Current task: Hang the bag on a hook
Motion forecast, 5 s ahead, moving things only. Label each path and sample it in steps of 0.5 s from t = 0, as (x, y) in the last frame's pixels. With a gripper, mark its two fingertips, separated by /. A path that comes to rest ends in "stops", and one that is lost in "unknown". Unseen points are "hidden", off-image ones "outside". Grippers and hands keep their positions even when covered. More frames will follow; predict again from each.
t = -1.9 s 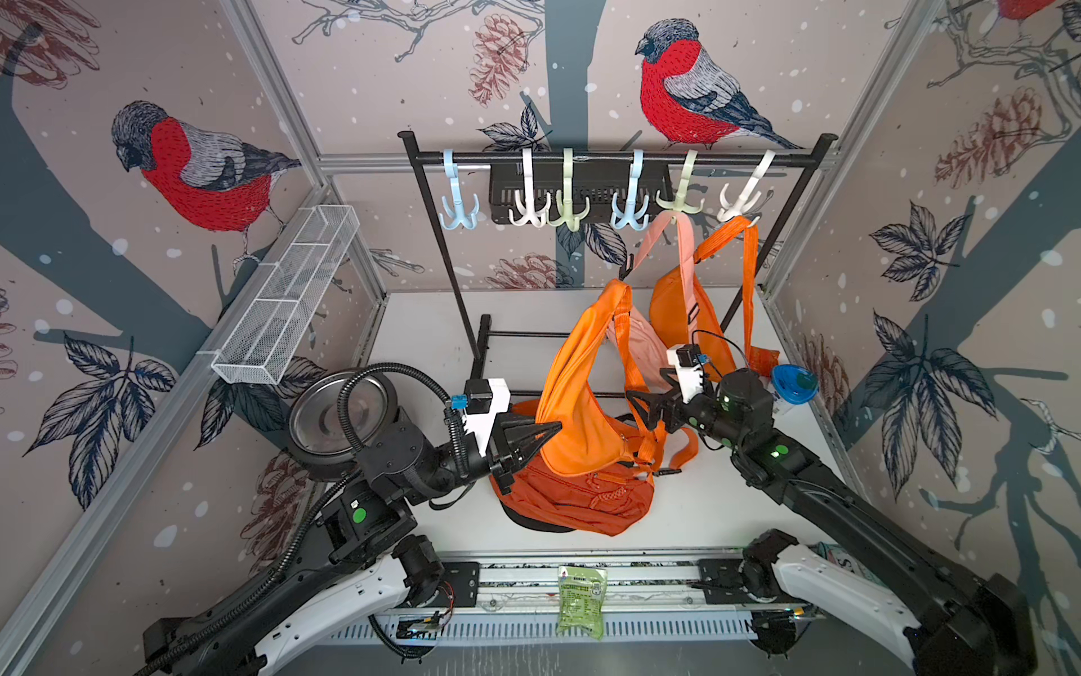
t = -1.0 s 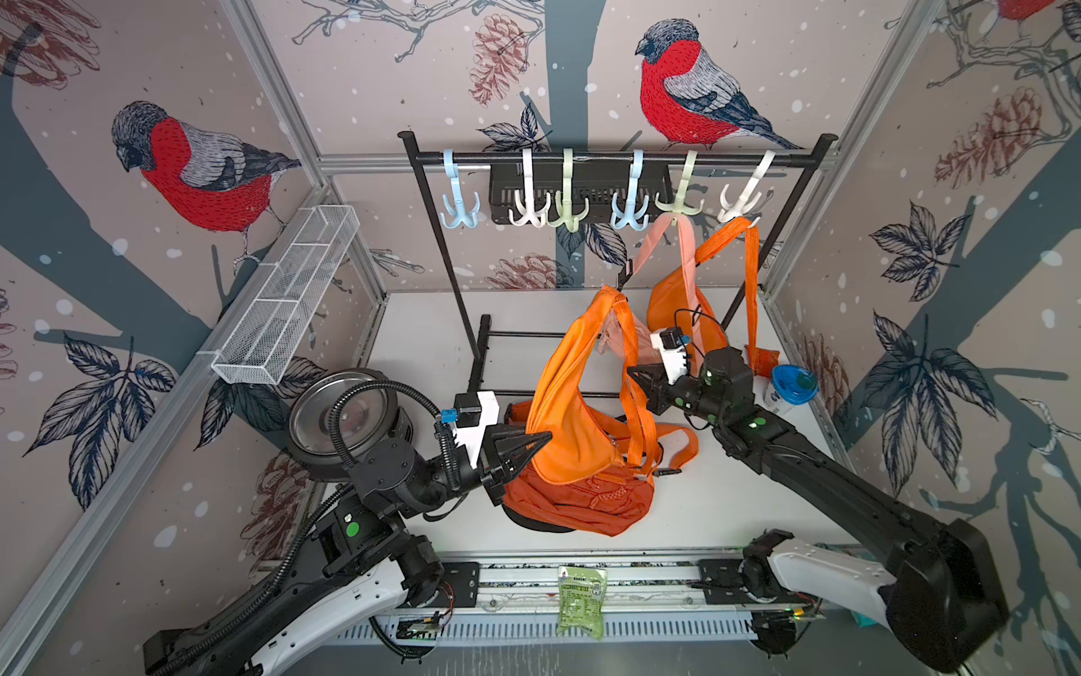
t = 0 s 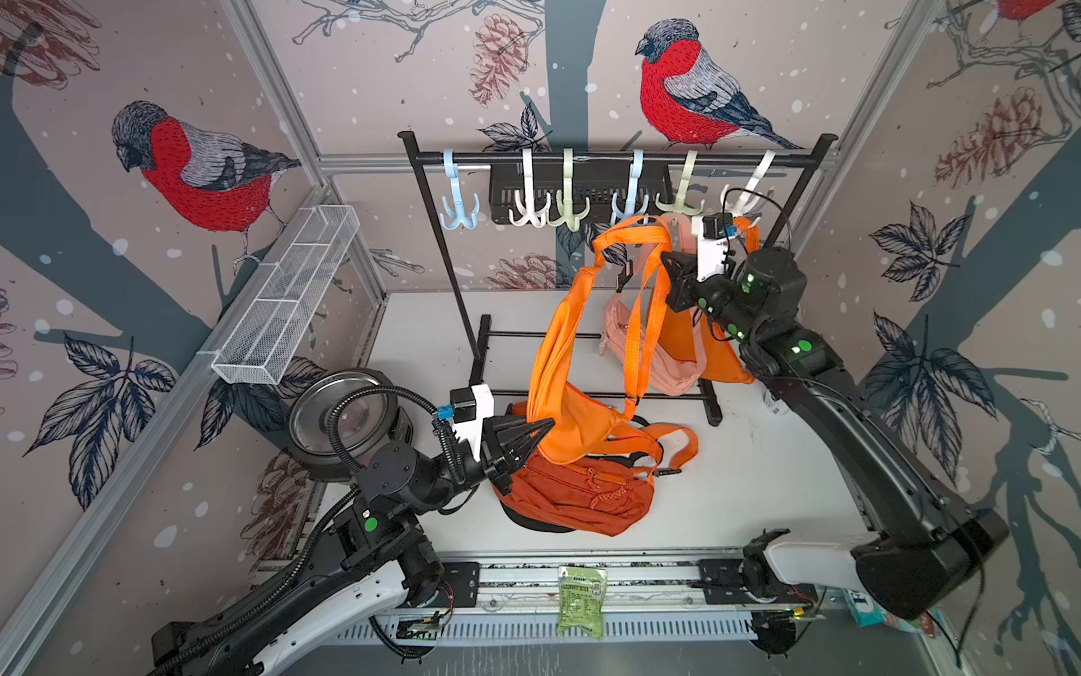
robot's left gripper: (552, 417)/(554, 421) (569, 415)/(571, 419) (573, 416)/(575, 420) (567, 406)/(569, 410) (552, 390)/(554, 393) (552, 392)/(554, 394) (550, 391)/(553, 394) (547, 392)/(549, 395) (541, 397)/(543, 400) stops
robot's right gripper: (663, 254)/(664, 254) (669, 224)/(670, 224) (650, 225)/(652, 225) (636, 227)/(637, 227) (644, 219)/(647, 218) (636, 234)/(652, 228) (641, 215)/(667, 206) (634, 213)/(661, 204) (633, 232)/(672, 217) (637, 240)/(677, 224) (641, 231)/(680, 214)

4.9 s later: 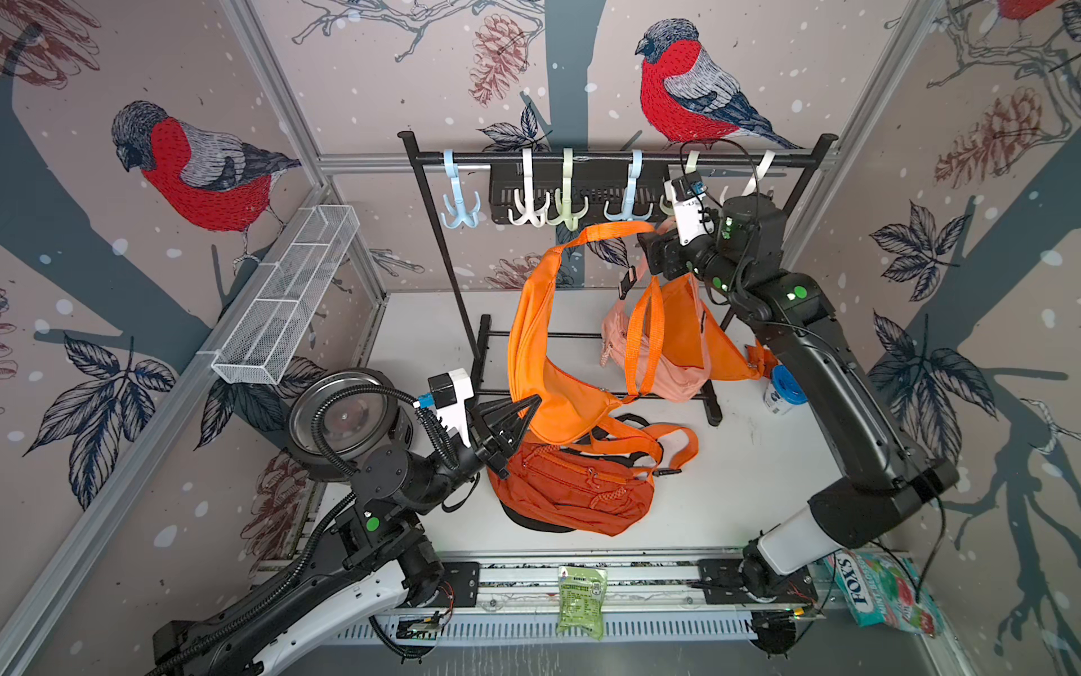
bright orange sling bag: (571, 360) (571, 357) (571, 357) (571, 357) (571, 357) (570, 357) (569, 357) (568, 358) (570, 364) (584, 365) (599, 330)
robot's left gripper: (538, 394)/(540, 397) (538, 394)/(540, 397) (538, 396)/(540, 399) (536, 399)/(538, 401) (539, 399)/(541, 401) (535, 400)/(537, 402) (535, 401)/(537, 403) (536, 401)/(538, 403) (538, 408)/(540, 410) (555, 417)/(568, 427) (550, 411)/(573, 427)
robot's right gripper: (639, 235)/(678, 218) (641, 213)/(675, 200) (642, 219)/(660, 212) (635, 230)/(665, 219) (638, 229)/(686, 208) (658, 221)/(700, 201) (656, 224)/(657, 223) (636, 217)/(637, 216) (627, 225)/(628, 224) (645, 238)/(669, 230) (628, 286)/(668, 263)

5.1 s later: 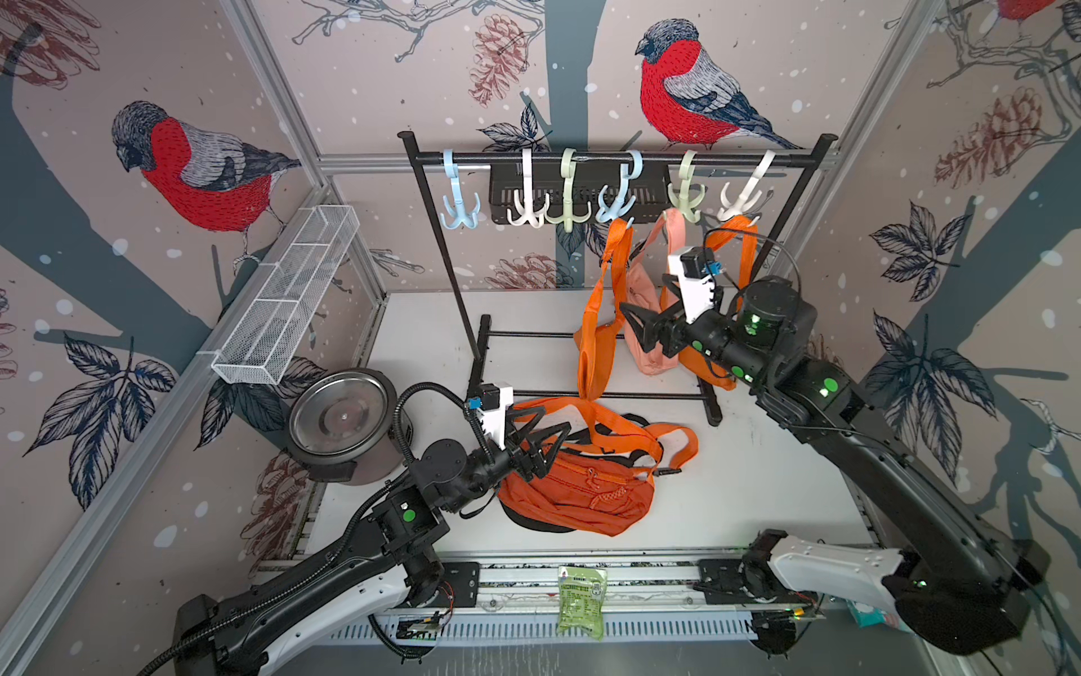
bright orange sling bag: (601, 321) (598, 317) (601, 315) (607, 302) (605, 305) (611, 288) (609, 291) (608, 297) (608, 301) (610, 285) (608, 291)
rust-orange waist bag with cords: (574, 478) (574, 478) (572, 472) (568, 464) (568, 435) (593, 402) (585, 401) (582, 397) (582, 404) (585, 411) (579, 412)
robot's left gripper: (545, 409)/(569, 425) (517, 400)/(546, 408) (500, 402)/(525, 395) (492, 397)/(515, 391) (481, 384)/(502, 386) (539, 392)/(561, 399) (570, 397)/(584, 402) (570, 395)/(571, 396) (568, 405)/(570, 407) (575, 423)/(576, 426) (564, 430)/(565, 433)
robot's right gripper: (621, 304)/(661, 278) (592, 404)/(621, 363) (565, 523)/(577, 472) (557, 511)/(560, 499) (575, 439)/(575, 437) (590, 397)/(591, 396) (568, 418)/(569, 416) (566, 441)/(582, 406) (614, 397)/(647, 371) (611, 399)/(643, 372) (614, 384)/(616, 382)

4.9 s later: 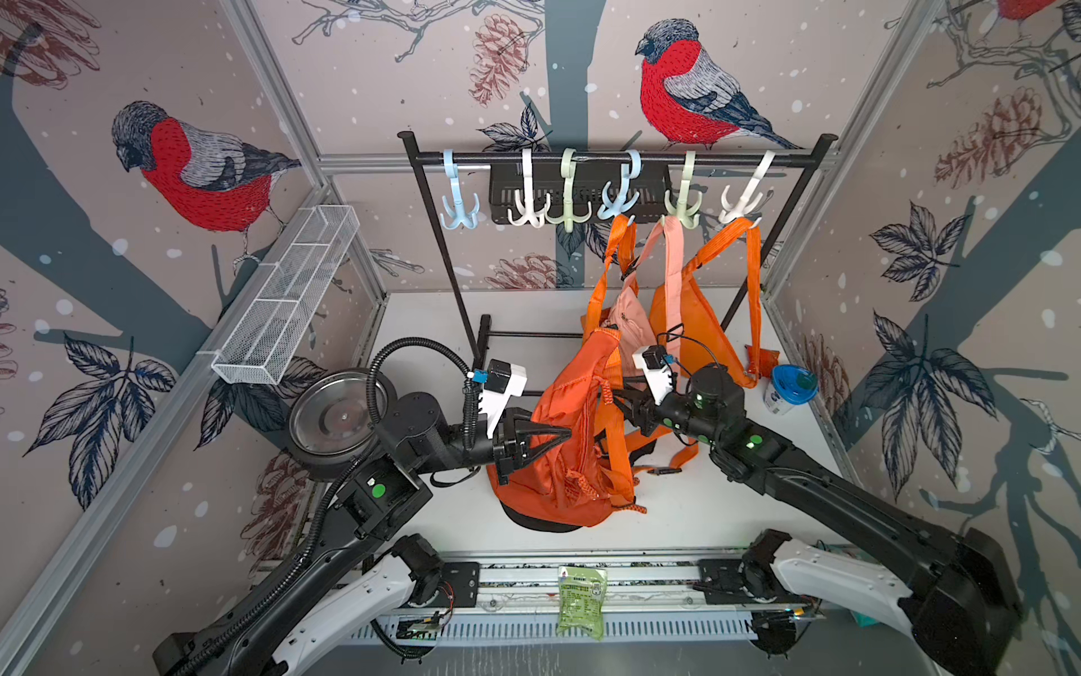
bright orange sling bag: (608, 287) (608, 308) (608, 313) (603, 320) (599, 324) (599, 324) (602, 323) (606, 321) (602, 323) (604, 317) (609, 303)
rust-orange waist bag with cords: (584, 416) (559, 399) (544, 357) (542, 335) (542, 319) (545, 314) (548, 331) (552, 348) (557, 334) (565, 307) (575, 264)
robot's left gripper: (569, 429)/(570, 432) (530, 417)/(532, 420) (525, 392)/(527, 394) (523, 361)/(526, 363) (526, 343)/(529, 344) (529, 335)/(532, 337) (534, 352)/(536, 353) (545, 377)/(547, 378) (555, 377)/(562, 380) (554, 369)/(580, 379) (545, 365)/(576, 377)
robot's right gripper: (608, 392)/(619, 381) (631, 342)/(632, 342) (607, 248)/(609, 248) (587, 213)/(589, 212) (586, 210)/(588, 210) (590, 210)/(592, 209) (588, 228)/(604, 223) (583, 243)/(617, 232) (587, 248)/(635, 233) (588, 280)/(635, 256) (593, 334)/(633, 306)

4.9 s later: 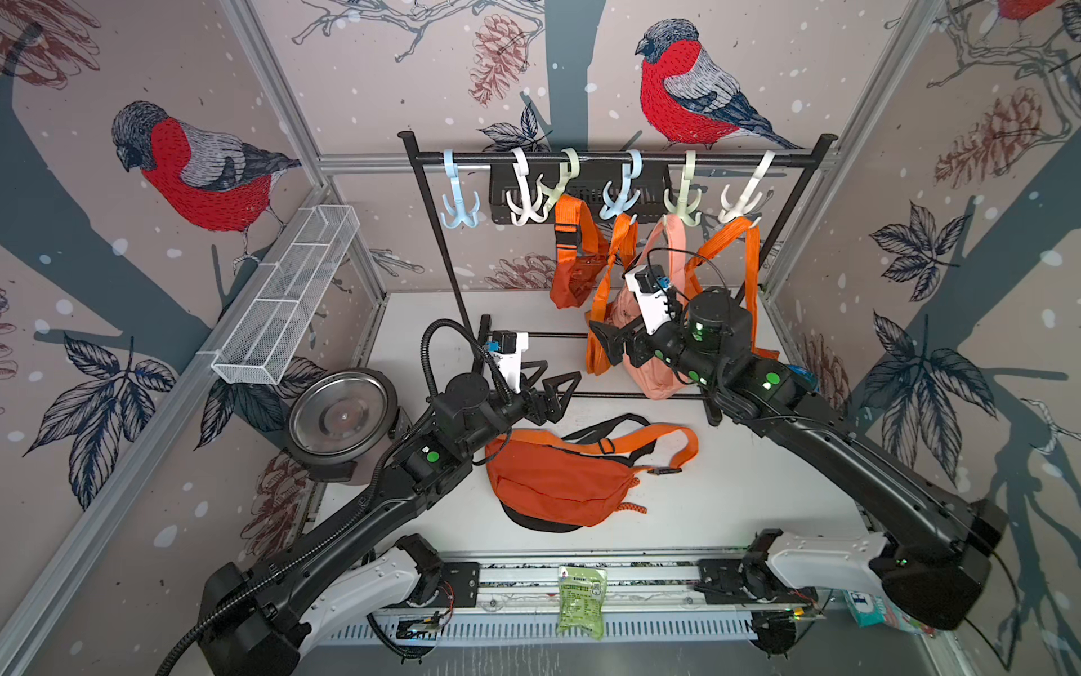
rust-orange waist bag with cords: (576, 257) (571, 294) (566, 299) (567, 296) (567, 295) (568, 286) stops
plain rust-orange waist bag: (578, 475) (578, 475) (577, 474) (574, 472) (570, 467) (577, 423) (578, 399) (577, 395) (576, 394) stops
robot's left gripper: (548, 363)/(579, 375) (528, 386)/(558, 396) (501, 397)/(532, 400) (483, 401)/(516, 399) (472, 394)/(505, 391) (476, 382)/(507, 384) (547, 382)/(571, 397) (571, 382)/(573, 383) (566, 388)/(568, 389) (564, 392)/(566, 394) (558, 396)/(560, 397)
robot's right gripper: (591, 323)/(633, 295) (584, 401)/(617, 367) (559, 498)/(579, 451) (547, 526)/(559, 484) (551, 506)/(552, 503) (574, 434)/(575, 432) (573, 400)/(574, 398) (551, 416)/(563, 401) (630, 377)/(669, 358) (606, 413)/(643, 403) (578, 395)/(616, 394)

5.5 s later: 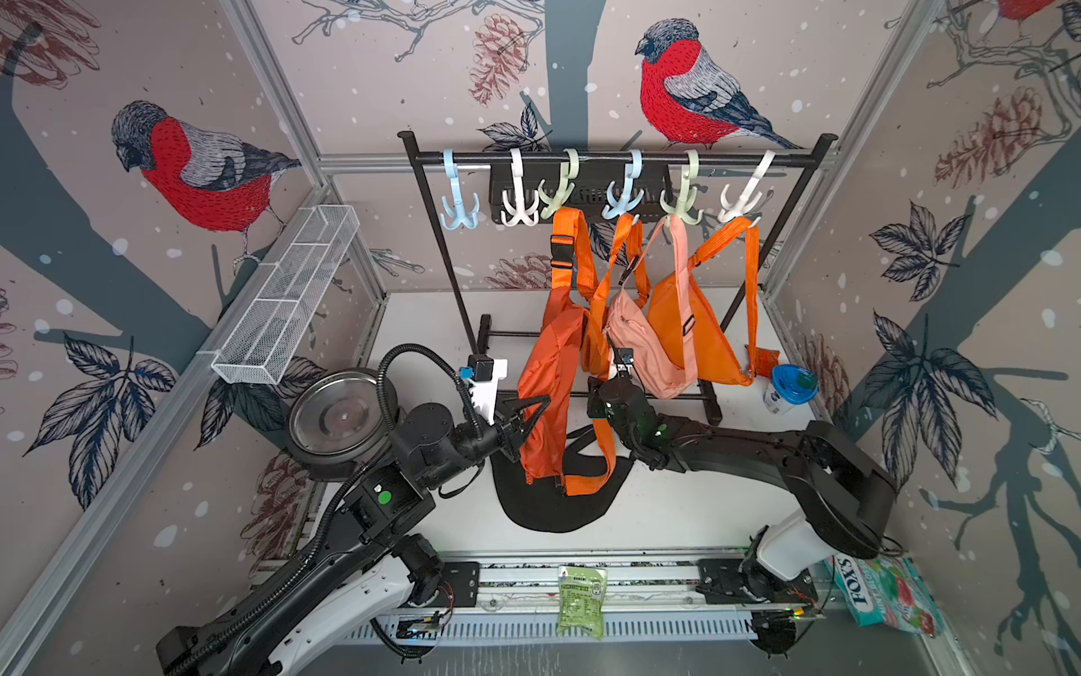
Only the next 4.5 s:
plain rust-orange waist bag: (556, 392) (559, 391) (551, 381) (530, 356) (502, 298) (502, 274) (493, 269) (493, 279) (497, 304) (507, 328)
robot's left gripper: (547, 397)/(549, 398) (540, 396)/(542, 397) (533, 393)/(536, 394) (502, 372)/(505, 373) (478, 310)/(481, 311) (481, 280)/(484, 280) (477, 277)/(480, 277) (480, 281)/(483, 281) (486, 308)/(489, 308) (494, 330)/(504, 331)
robot's right gripper: (589, 379)/(606, 379) (612, 382)/(623, 382) (594, 388)/(597, 386) (605, 365)/(606, 361) (576, 298)/(577, 295) (558, 246)/(558, 245) (536, 238)/(537, 237) (525, 249)/(526, 248) (528, 267)/(533, 265) (534, 274)/(547, 270)

